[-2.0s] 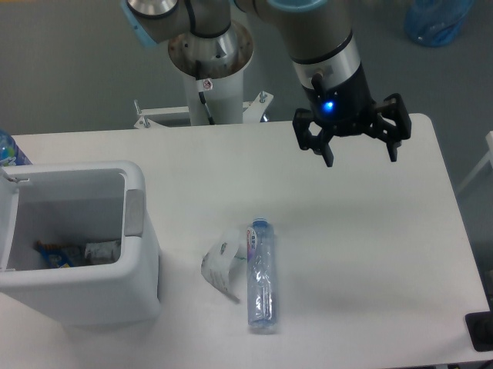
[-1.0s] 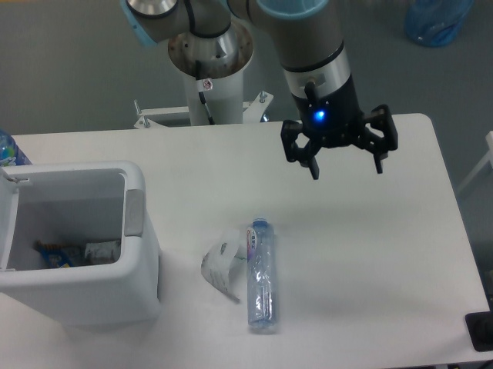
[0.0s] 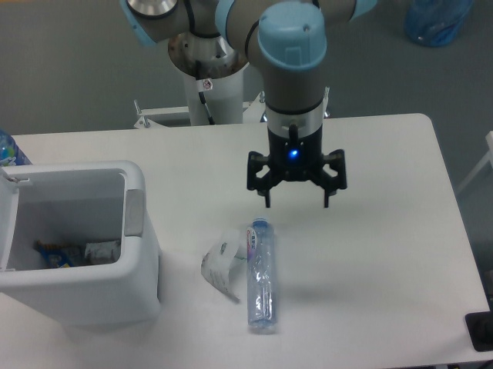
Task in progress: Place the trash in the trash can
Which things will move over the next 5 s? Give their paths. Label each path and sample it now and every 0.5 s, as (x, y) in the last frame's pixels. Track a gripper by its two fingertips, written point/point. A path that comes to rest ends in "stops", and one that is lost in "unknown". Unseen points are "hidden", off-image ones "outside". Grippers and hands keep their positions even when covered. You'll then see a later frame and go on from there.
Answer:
crumpled white plastic wrapper: (223, 265) (223, 265) (223, 265) (223, 265) (223, 265) (223, 266) (226, 268) (251, 266) (248, 270) (200, 245) (104, 218)
gripper: (324, 203)/(271, 204) (285, 220)/(239, 214) (266, 235)/(223, 226) (258, 245)/(221, 236) (247, 246)/(231, 242) (242, 245)/(237, 244) (242, 241)/(239, 240) (244, 238)/(241, 238) (258, 236)/(254, 235) (210, 193)/(206, 193) (116, 161)/(111, 160)

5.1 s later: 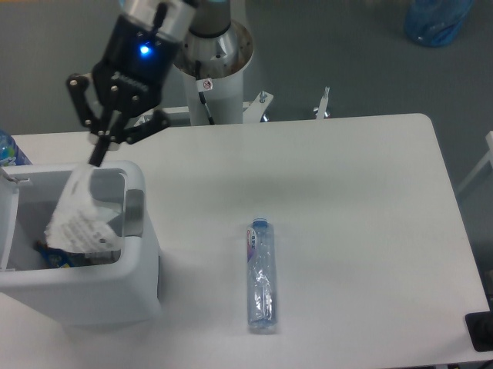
crumpled white plastic wrapper: (81, 216) (81, 247) (92, 251) stops
gripper: (97, 164)/(92, 162) (75, 178)/(51, 168) (109, 183)/(45, 156) (226, 193)/(165, 188) (297, 230)/(240, 230) (306, 276)/(255, 274) (300, 297)/(254, 293) (289, 308)/(245, 305) (287, 320)/(243, 317) (287, 321)/(244, 318) (283, 320)/(248, 318)

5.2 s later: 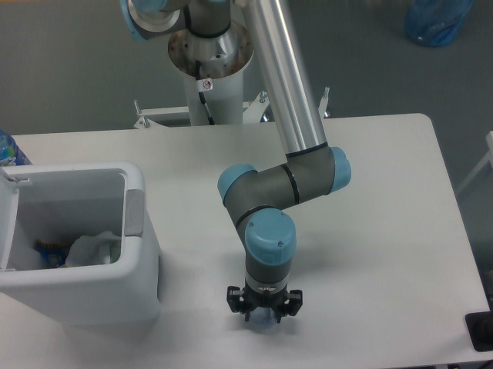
clear plastic bottle: (261, 276) (261, 276) (264, 272) (288, 268) (305, 261) (286, 242) (221, 228) (138, 224) (79, 224) (63, 241) (65, 246)
gripper: (281, 320)/(250, 318) (278, 320)/(252, 318) (282, 320)/(256, 319) (298, 318)/(273, 317) (341, 307)/(309, 305) (339, 282)/(303, 281) (245, 265)/(207, 262) (153, 264)/(111, 257) (87, 268)/(45, 258) (73, 286)/(31, 274) (58, 299)/(18, 287)

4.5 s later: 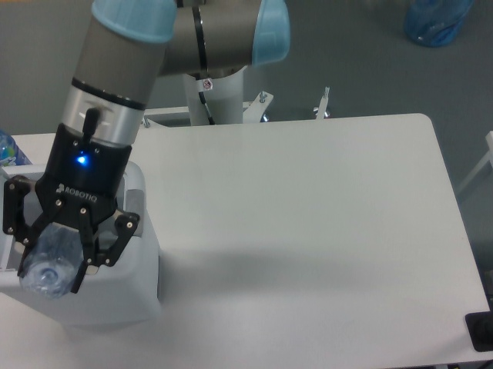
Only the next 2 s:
clear plastic bottle: (63, 241) (65, 246) (68, 251) stops
gripper: (73, 286)/(31, 274) (58, 299)/(18, 287) (79, 296)/(7, 272) (132, 274)/(54, 253) (273, 241)/(196, 243)

